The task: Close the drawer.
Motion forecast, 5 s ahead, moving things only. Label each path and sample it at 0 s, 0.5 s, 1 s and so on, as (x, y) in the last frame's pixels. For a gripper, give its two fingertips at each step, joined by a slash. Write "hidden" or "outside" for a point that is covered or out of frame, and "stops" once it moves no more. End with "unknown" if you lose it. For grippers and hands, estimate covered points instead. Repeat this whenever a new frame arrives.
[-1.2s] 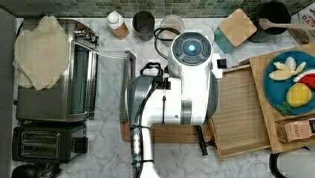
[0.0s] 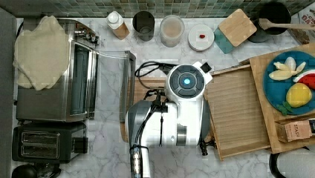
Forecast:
wooden drawer with black handle: (235, 111) (235, 111) (235, 111) (235, 111) (235, 111) (236, 111) (249, 107) (265, 104) (279, 100) stops
gripper: (179, 95)/(174, 94) (176, 98)/(172, 99) (175, 112)/(171, 113) (176, 111)/(172, 112) (180, 112)/(176, 113) (191, 116)/(187, 117) (202, 113)/(199, 115) (224, 106)/(220, 108) (241, 103)/(237, 104) stops

